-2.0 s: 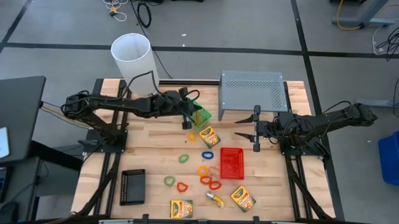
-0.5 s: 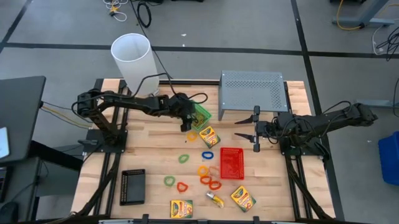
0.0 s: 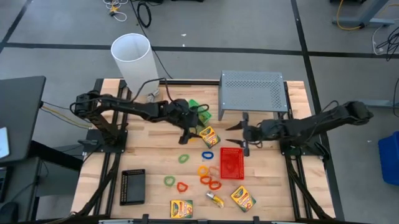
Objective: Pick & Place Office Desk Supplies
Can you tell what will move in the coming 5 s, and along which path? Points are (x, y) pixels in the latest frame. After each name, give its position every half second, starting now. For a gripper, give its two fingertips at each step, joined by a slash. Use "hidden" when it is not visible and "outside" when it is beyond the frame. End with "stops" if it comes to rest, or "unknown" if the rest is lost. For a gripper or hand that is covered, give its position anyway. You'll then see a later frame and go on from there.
robot's left gripper: (205, 128)/(202, 138) (205, 128)/(201, 139) (193, 117)/(191, 130) (187, 116)/(186, 128) (177, 114)/(178, 126) (176, 115)/(177, 127) (177, 115)/(177, 127) (177, 116)/(177, 128) stops
robot's right gripper: (225, 140)/(225, 130) (213, 149)/(212, 140) (207, 162)/(205, 154) (206, 161)/(204, 154) (206, 164)/(203, 158) (205, 162)/(203, 157) (204, 161)/(202, 157) (201, 160)/(201, 160) (200, 159)/(200, 159) (213, 160)/(213, 160) (223, 170)/(223, 170)

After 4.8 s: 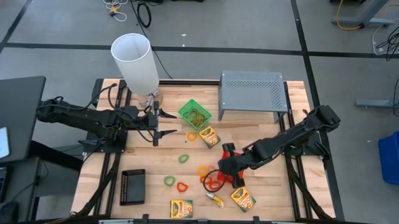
robot's right gripper: (222, 169)/(222, 169) (223, 169)/(222, 166) (218, 173)/(216, 163) (205, 170)/(203, 162) (204, 173)/(202, 165) (204, 170)/(202, 162) (203, 166)/(203, 166) (201, 163)/(201, 163) (206, 180)/(206, 179) (212, 181)/(208, 173) (212, 178)/(209, 173)

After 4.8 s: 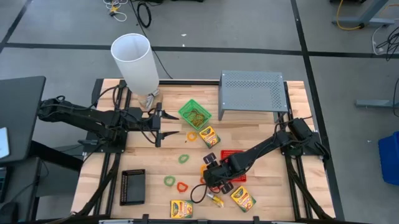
red hair tie: (206, 180) (204, 180) (203, 179) (202, 174) (219, 165) hidden hidden hidden hidden (234, 166) (234, 166)
robot's right gripper: (213, 179)/(209, 173) (211, 179)/(207, 174) (210, 178)/(209, 177) (206, 173)/(206, 173) (224, 163)/(223, 163) (239, 164)/(239, 163) (239, 165)/(238, 156) (216, 172)/(214, 163) (206, 182)/(203, 174) (207, 179)/(204, 171) (206, 178)/(205, 174)

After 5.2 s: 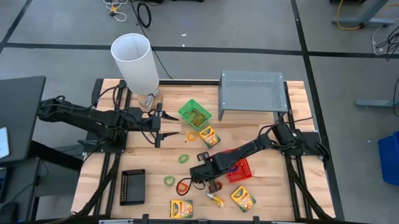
red hair tie: (216, 185) (216, 185) (216, 185) (216, 185) (216, 185) hidden hidden hidden (214, 183) (214, 178) (219, 169)
robot's right gripper: (205, 177)/(205, 176) (205, 175)/(205, 175) (223, 163)/(223, 163) (234, 166)/(234, 166) (232, 171)/(232, 164) (221, 180)/(220, 172) (221, 189)/(218, 181) (221, 191)/(219, 184) (218, 186)/(217, 184) (215, 181)/(215, 181) (232, 169)/(232, 169)

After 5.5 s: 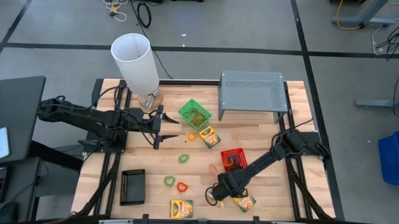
green hair tie: (183, 159) (183, 159) (183, 159) (183, 159) (183, 157) (183, 156) (183, 162) (175, 165) (169, 167) (179, 168) (182, 163)
robot's left gripper: (180, 124)/(179, 136) (178, 132)/(176, 143) (179, 153)/(176, 163) (184, 158)/(180, 168) (185, 157)/(183, 163) (183, 156)/(183, 157) (183, 162)/(183, 163) (174, 169)/(174, 169) (163, 170)/(163, 170) (178, 167)/(178, 167) (179, 165)/(179, 166)
robot's right gripper: (239, 173)/(238, 171) (230, 173)/(229, 163) (213, 160)/(213, 151) (210, 155)/(212, 146) (211, 156)/(213, 148) (212, 160)/(214, 151) (211, 167)/(214, 158) (191, 189)/(191, 179) (184, 165)/(185, 160) (179, 168)/(180, 159) (182, 174)/(183, 163)

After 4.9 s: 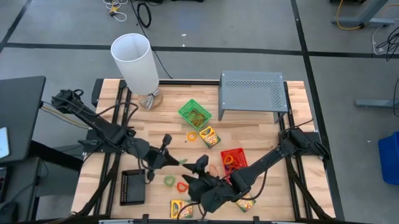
green hair tie: (182, 162) (184, 167) (183, 168) (183, 170) hidden hidden hidden hidden hidden hidden hidden
robot's left gripper: (179, 164)/(179, 164) (180, 168)/(180, 169) (180, 170)/(180, 170) (179, 172)/(178, 175) (181, 165)/(174, 178) (176, 163)/(168, 178) (176, 163)/(168, 178) (172, 163)/(164, 177) (170, 171)/(164, 184) (174, 168)/(170, 180) (173, 171)/(172, 173)
robot's right gripper: (182, 175)/(183, 165) (182, 172)/(182, 161) (183, 169)/(182, 166) (183, 170)/(183, 170) (190, 168)/(190, 168) (227, 161)/(227, 160) (230, 170)/(231, 165) (210, 179)/(210, 169) (189, 186)/(187, 176) (193, 188)/(191, 178) (193, 188)/(192, 178)

